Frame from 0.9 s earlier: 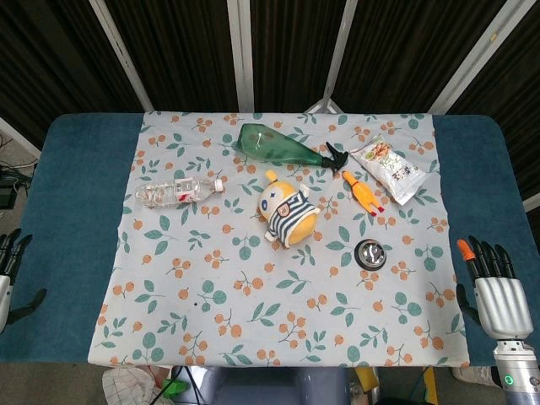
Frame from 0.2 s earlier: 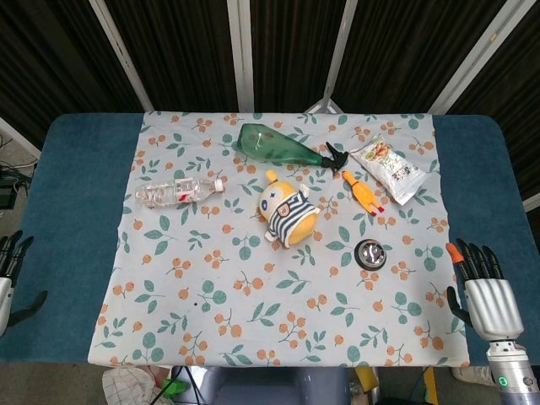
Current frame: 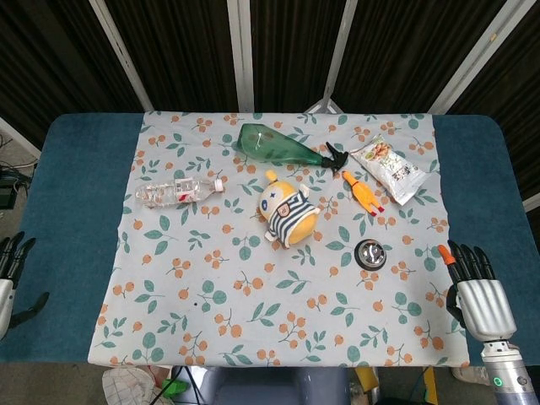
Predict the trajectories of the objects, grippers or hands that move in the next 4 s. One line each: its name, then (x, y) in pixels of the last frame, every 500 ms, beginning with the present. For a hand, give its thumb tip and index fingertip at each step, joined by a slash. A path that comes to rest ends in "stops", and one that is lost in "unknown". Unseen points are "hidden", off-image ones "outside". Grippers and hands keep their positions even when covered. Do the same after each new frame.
left hand: (47, 293)/(35, 239) (49, 293)/(36, 238) (46, 291)/(33, 236) (50, 286)/(37, 231) (55, 284)/(44, 232) (55, 284)/(45, 233) (53, 285)/(43, 234) stops
right hand: (453, 287)/(440, 246) (417, 276)/(399, 235) (376, 260)/(360, 223) (371, 260)/(356, 224) (370, 264)/(355, 229) (369, 268)/(354, 234) (370, 268)/(355, 235) (370, 264)/(355, 228) (391, 269)/(375, 229)

